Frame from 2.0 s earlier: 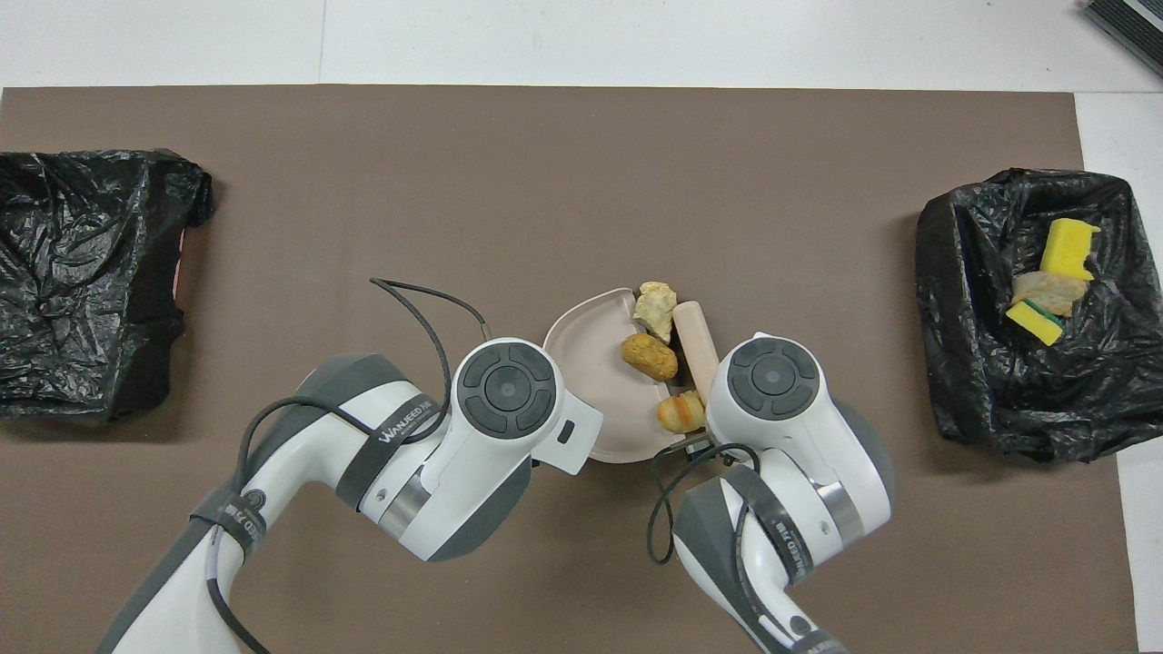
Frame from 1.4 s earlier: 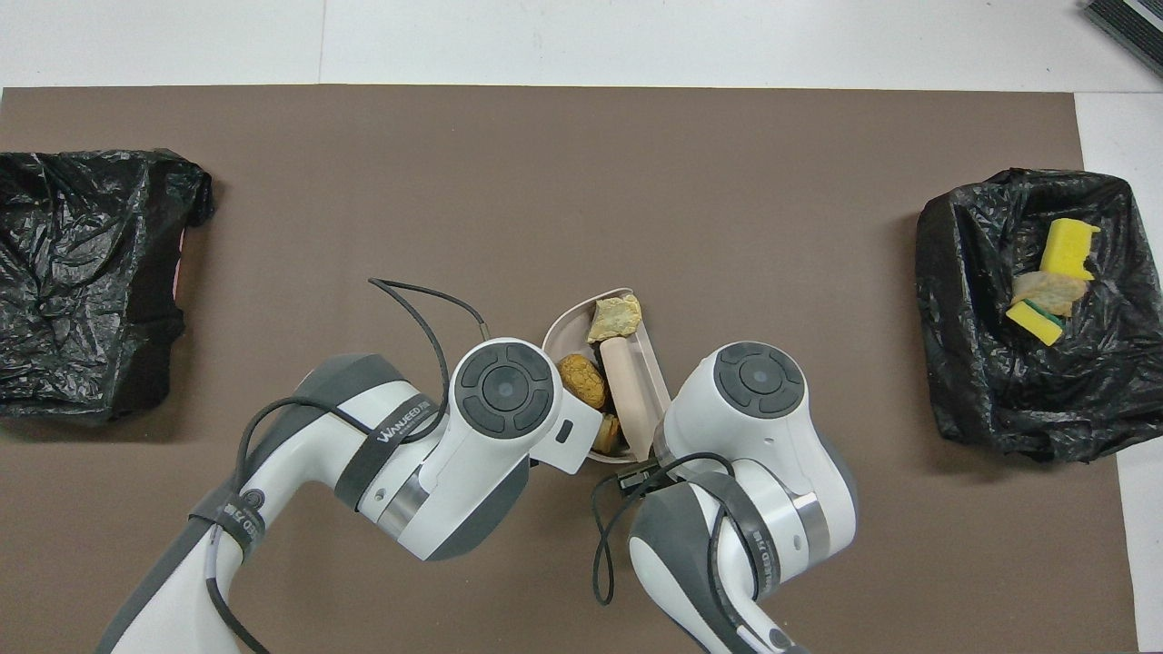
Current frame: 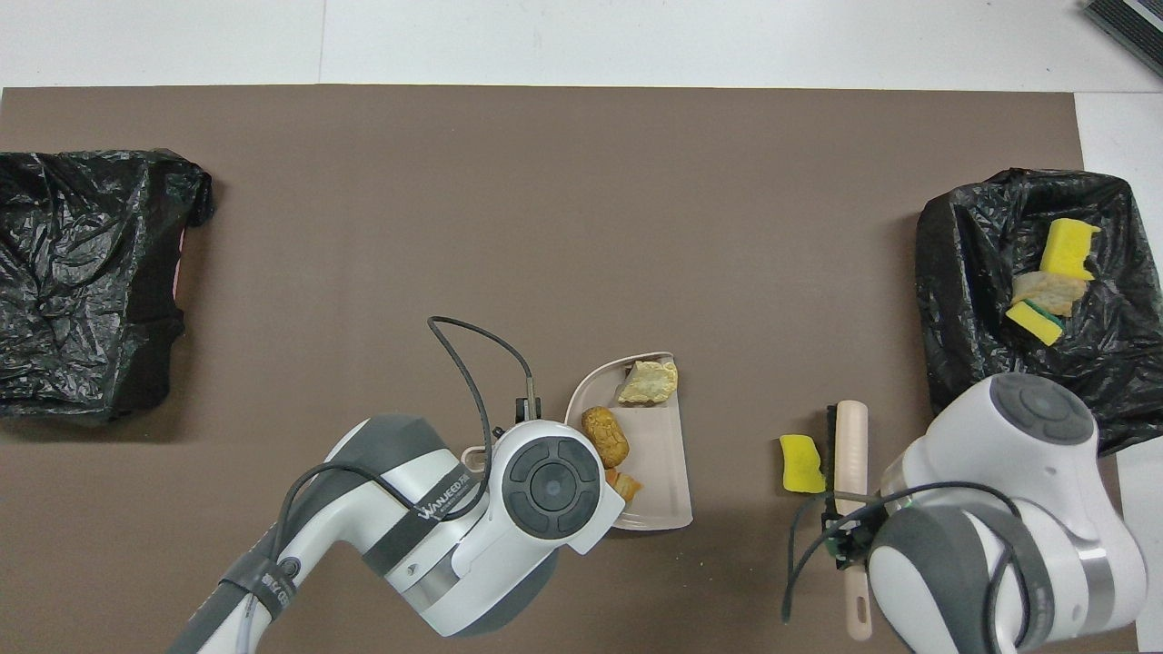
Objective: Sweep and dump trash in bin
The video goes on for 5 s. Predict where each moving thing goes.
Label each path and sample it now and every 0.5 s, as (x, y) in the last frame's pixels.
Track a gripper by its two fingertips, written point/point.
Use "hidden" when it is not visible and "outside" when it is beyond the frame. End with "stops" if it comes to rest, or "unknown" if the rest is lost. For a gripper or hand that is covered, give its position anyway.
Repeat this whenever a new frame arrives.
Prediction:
beige dustpan: (614, 445) (612, 446) (609, 446) (599, 437) (579, 412) (546, 379) (472, 357) (319, 333) (141, 315) (41, 295) (2, 281)
beige hand brush: (852, 514) (800, 521) (732, 524) (669, 521) (682, 514) (703, 503) (687, 500) (615, 522) (569, 539) (556, 537) (551, 536)
pale pastry piece: (647, 381) (645, 383) (643, 383) (635, 376) (614, 351) (583, 320) (513, 297) (369, 273) (181, 246) (57, 227) (25, 212)
brown oval nugget: (605, 434) (604, 436) (602, 438) (586, 428) (555, 403) (523, 372) (448, 348) (297, 326) (133, 316) hidden (4, 267)
orange striped bread roll: (616, 487) (615, 488) (613, 489) (604, 481) (582, 456) (548, 427) (468, 405) (321, 388) (169, 376) hidden (0, 322)
yellow sponge piece: (801, 463) (758, 456) (694, 451) (626, 444) (622, 441) (613, 432) (533, 414) (379, 397) (205, 372) (65, 356) (26, 341)
robot's left gripper: (527, 461)/(526, 437) (524, 465)/(522, 442) (523, 466)/(521, 443) (514, 455)/(511, 432) (490, 426)/(487, 404) (453, 396)/(451, 374) (359, 366)/(359, 342) (181, 349)/(181, 323) outside outside outside
robot's right gripper: (861, 564)/(841, 561) (836, 592)/(817, 590) (743, 567)/(725, 569) (669, 577)/(650, 579) (706, 567)/(687, 569) (726, 556)/(706, 558) (708, 556)/(688, 559) (628, 579)/(609, 582) (576, 587)/(557, 589) (606, 565)/(534, 568) (690, 487)/(606, 498)

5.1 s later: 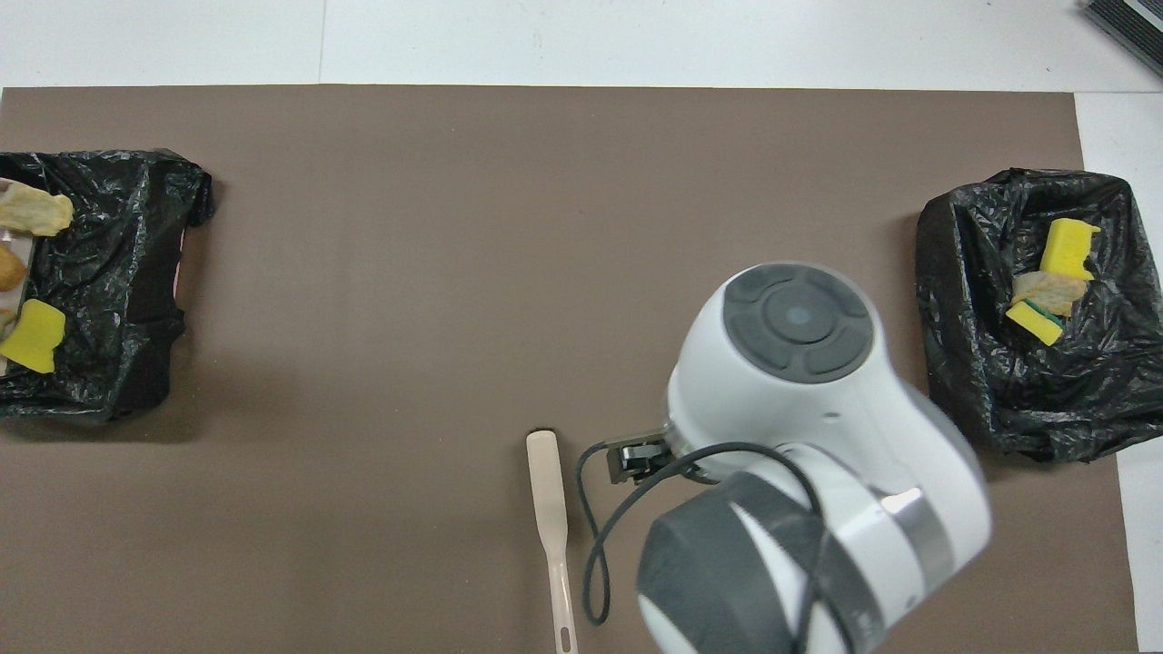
beige dustpan: (2, 278) hidden (9, 251) (149, 251) (333, 246) (483, 242) (524, 250) (543, 262) (543, 283) stops
pale pastry piece: (31, 209) (14, 330) (3, 348) (2, 351) hidden (2, 351) (2, 351) (2, 351) (2, 351) (2, 351) hidden
brown oval nugget: (4, 267) (58, 271) (55, 271) hidden hidden (55, 271) (55, 271) (55, 271) (55, 271) (55, 271) hidden
orange striped bread roll: (0, 322) (109, 236) (109, 236) hidden hidden (109, 236) (109, 236) (109, 236) (109, 236) (109, 236) hidden
yellow sponge piece: (33, 336) (62, 332) (41, 345) (38, 347) hidden (38, 347) (38, 347) (38, 347) (38, 347) (38, 347) hidden
robot's left gripper: outside outside outside outside (263, 324)/(240, 308) (461, 326)/(438, 319) (538, 333)/(515, 331) (547, 339)/(525, 339) (554, 345)/(532, 345) (565, 338)/(508, 339) (440, 309)/(357, 304)
robot's right gripper: (726, 460)/(639, 474) (913, 364)/(826, 388) (1075, 320)/(981, 344) (1142, 316)/(1038, 333) (1137, 319)/(1032, 328) (1161, 324)/(1056, 325) (1159, 325)/(1054, 319) (1141, 310)/(1037, 304) (1118, 280)/(1017, 279) stops

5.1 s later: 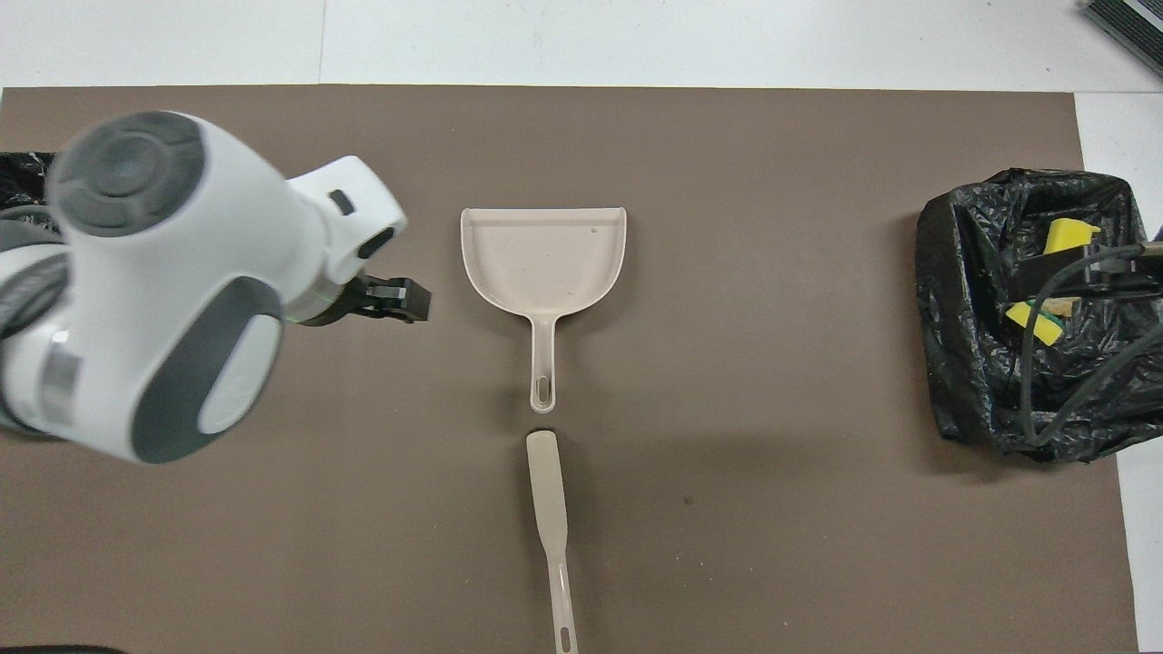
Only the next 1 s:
robot's left gripper: (410, 308)/(325, 300) (203, 306)/(98, 293) (146, 328)/(35, 309)

